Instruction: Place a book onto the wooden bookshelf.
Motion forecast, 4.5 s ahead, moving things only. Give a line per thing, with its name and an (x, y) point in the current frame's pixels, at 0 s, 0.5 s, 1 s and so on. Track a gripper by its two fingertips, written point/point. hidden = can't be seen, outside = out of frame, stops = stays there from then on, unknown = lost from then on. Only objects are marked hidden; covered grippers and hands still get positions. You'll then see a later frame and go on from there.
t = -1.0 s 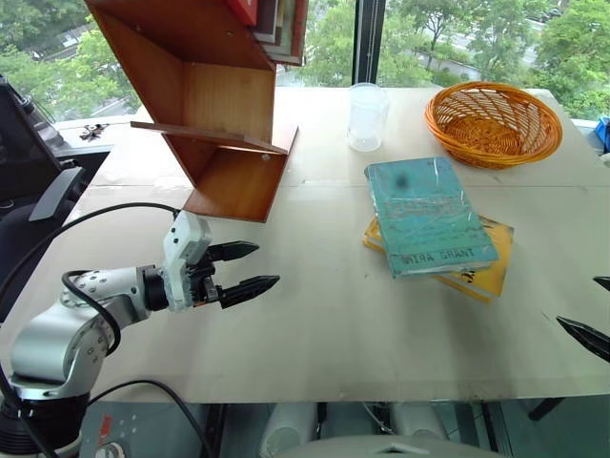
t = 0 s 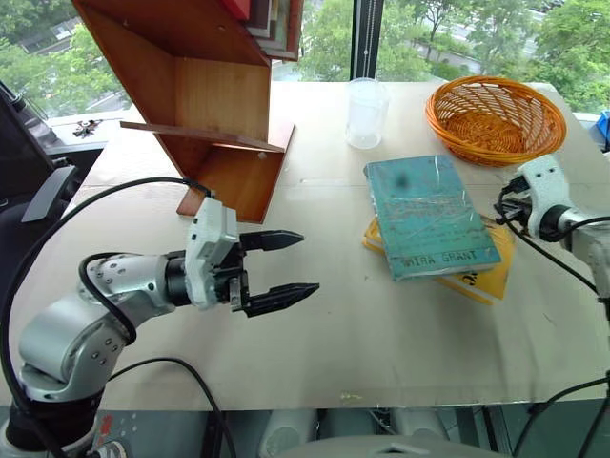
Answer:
teal book: (427, 215) (413, 214) (400, 211) (392, 208) (384, 205) (379, 156) (325, 50) (207, 108) (210, 129) (213, 128)
left gripper: (305, 238)/(320, 285) (294, 238)/(314, 267) (304, 236)/(317, 236) (325, 227)/(336, 224) (346, 217)/(355, 211) (334, 175)/(344, 173) (271, 56)/(283, 66) (221, 101)/(223, 119) (227, 117)/(229, 142) (235, 98)/(244, 157)
right gripper: (494, 204)/(494, 221) (487, 215)/(477, 236) (492, 238)/(465, 277) (503, 251)/(466, 291) (514, 264)/(467, 304) (525, 253)/(479, 295) (546, 228)/(503, 275) (517, 180)/(482, 244) (486, 167)/(456, 230) (484, 177)/(458, 236)

